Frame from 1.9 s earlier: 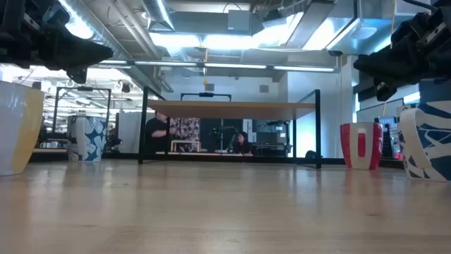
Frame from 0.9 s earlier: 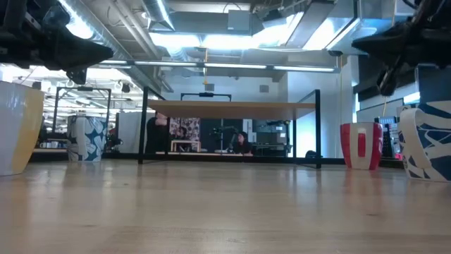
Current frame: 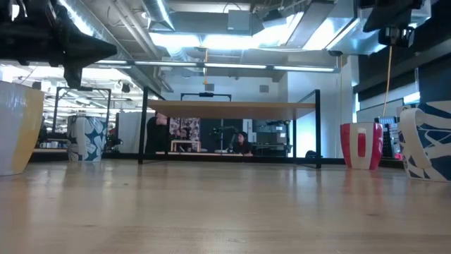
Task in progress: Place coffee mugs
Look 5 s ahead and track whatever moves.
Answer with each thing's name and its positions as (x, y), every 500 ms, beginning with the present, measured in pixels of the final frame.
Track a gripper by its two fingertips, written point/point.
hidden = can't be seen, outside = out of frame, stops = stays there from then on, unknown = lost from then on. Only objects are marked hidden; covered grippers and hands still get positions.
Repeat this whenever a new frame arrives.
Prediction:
blue and white patterned mug: (434, 141) (434, 141) (434, 141) (434, 141) (433, 141) (431, 141) (428, 141) (395, 109) (337, 57) (294, 39) (290, 70)
robot's right gripper: (366, 30)/(366, 30) (410, 60)/(410, 60) outside (429, 78)/(439, 83) (439, 112)/(447, 115) (436, 123)/(441, 124) (432, 123)/(432, 124) (396, 97)/(396, 97) (334, 49)/(334, 49) (293, 30)/(293, 30) (290, 53)/(290, 53)

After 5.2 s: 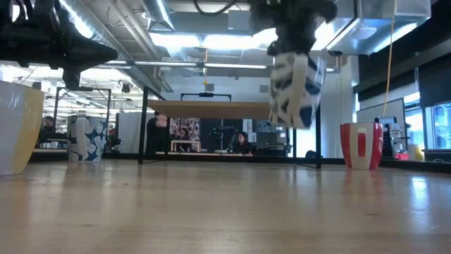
blue and white patterned mug: (297, 90) (311, 131) (312, 138) (312, 138) (312, 138) (302, 110) (289, 75) (276, 40) (280, 56) (284, 71) (288, 87)
robot's right gripper: (290, 80)/(290, 80) (301, 114)/(301, 114) (303, 121)/(300, 122) (326, 55)/(316, 66) (334, 102)/(326, 106) (332, 131)/(327, 132) (326, 106)/(326, 106) (281, 32)/(281, 32) (283, 55)/(283, 55) (286, 78)/(286, 78) (288, 85)/(287, 85)

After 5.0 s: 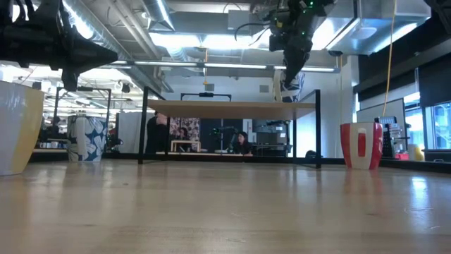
red and white striped mug: (362, 145) (362, 145) (362, 145) (362, 145) (362, 145) (362, 145) (362, 145) (362, 145) (362, 143) (362, 132) (362, 121)
robot's right gripper: (288, 85)/(287, 85) (290, 87)/(290, 88) (291, 88)/(290, 89) (291, 82)/(291, 83) (293, 55)/(297, 59) (325, 39)/(332, 47) (354, 96)/(362, 99) (353, 116)/(359, 117) (353, 134)/(359, 133) (358, 135)/(358, 134) (362, 110)/(362, 110)

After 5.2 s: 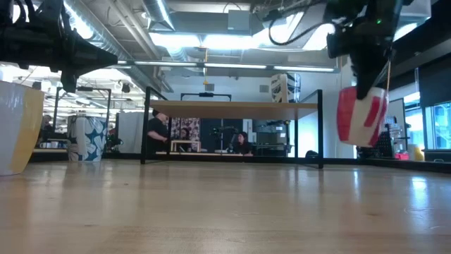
red and white striped mug: (362, 116) (315, 118) (277, 130) (264, 138) (262, 139) (262, 139) (262, 139) (262, 139) (249, 88) (240, 38) (246, 54)
robot's left gripper: (117, 59)/(117, 59) (117, 60)/(117, 59) (117, 64)/(117, 61) (117, 66)/(117, 59) stops
robot's right gripper: (360, 99)/(360, 99) (323, 97)/(323, 97) (266, 114)/(266, 114) (259, 119)/(260, 121) (251, 69)/(253, 75) (256, 94)/(256, 97) (258, 118)/(259, 121) (260, 133)/(261, 134) (249, 101)/(249, 102) (237, 26)/(237, 26) (250, 53)/(250, 53)

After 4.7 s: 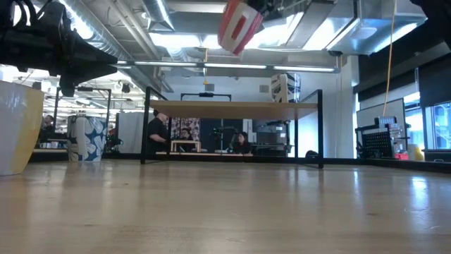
red and white striped mug: (239, 27) (252, 73) (254, 83) (255, 88) stops
robot's left gripper: (116, 69)/(117, 61) (116, 69)/(117, 61) (116, 69)/(117, 61) (116, 69)/(117, 61) (116, 69)/(117, 61) (116, 69)/(117, 61) (116, 69)/(117, 61) (117, 50)/(116, 42) (137, 20)/(135, 11) outside outside
robot's right gripper: (242, 27)/(242, 27) (254, 67)/(254, 67) (254, 82)/(254, 82) (258, 86)/(258, 86) (255, 85)/(258, 85) (259, 86)/(261, 85) (257, 81)/(259, 80) outside outside outside outside

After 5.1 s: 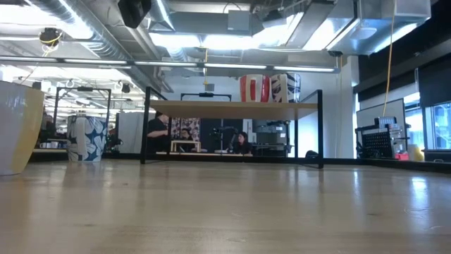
blue and white striped mug: hidden hidden hidden (357, 56) (299, 96) (282, 131) (280, 137) stops
robot's left gripper: outside outside outside outside (159, 45)/(157, 33) (159, 49)/(157, 38) (159, 48)/(157, 37) (174, 53)/(174, 35) (234, 70)/(242, 56) (269, 97)/(280, 88) (263, 133)/(272, 130)
robot's right gripper: outside outside outside (371, 69)/(371, 69) (283, 99)/(283, 99) (277, 132)/(277, 132) (266, 117)/(265, 119) (299, 12)/(295, 26) (364, 2)/(357, 18) (399, 13)/(391, 25) (414, 18)/(407, 31)

